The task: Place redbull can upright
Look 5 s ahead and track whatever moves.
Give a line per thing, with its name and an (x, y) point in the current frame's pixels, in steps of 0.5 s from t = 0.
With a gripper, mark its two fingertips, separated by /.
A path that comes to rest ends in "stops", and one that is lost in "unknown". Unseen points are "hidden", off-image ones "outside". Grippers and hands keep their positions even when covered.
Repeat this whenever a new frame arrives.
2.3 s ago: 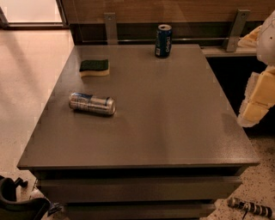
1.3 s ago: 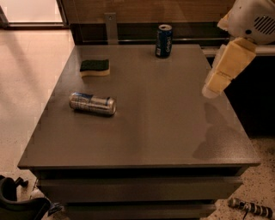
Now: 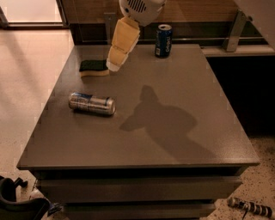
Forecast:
robot gripper: (112, 68)/(129, 9) (108, 72)/(125, 14) (104, 75)/(120, 19) (97, 86)/(115, 31) (87, 96)/(107, 43) (80, 106)/(98, 56) (74, 116)/(89, 68) (79, 116)/(96, 69) (79, 118)/(101, 70) (78, 120)/(103, 74) (78, 122)/(100, 83)

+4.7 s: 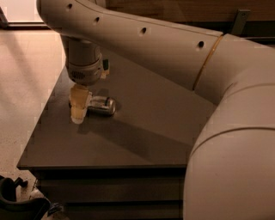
silver Red Bull can: (92, 104) (92, 104) (92, 105) (92, 105) (92, 103) (94, 98) (98, 86) (102, 79) (101, 76) (99, 76) (92, 79)
robot gripper: (77, 121)/(102, 76) (80, 120)/(98, 87) (85, 113)/(92, 98) (85, 113)/(92, 98) (85, 112)/(92, 96) (87, 107)/(93, 91) (92, 95)/(97, 81) (94, 88)/(99, 74) (93, 85)/(98, 70) (91, 85)/(96, 70) (84, 87)/(89, 72)

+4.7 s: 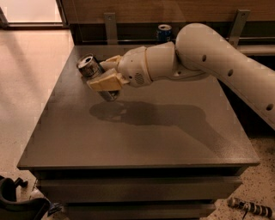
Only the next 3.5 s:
silver Red Bull can: (98, 77) (89, 81) (80, 82) (77, 83) (78, 86) (80, 90) (82, 95) (82, 95)
robot gripper: (89, 86)/(95, 70) (81, 87)/(87, 72) (70, 89)/(77, 73) (68, 89)/(75, 74) (68, 92)/(75, 77) (70, 95)/(77, 81) (72, 99)/(79, 85) (72, 100)/(79, 85)

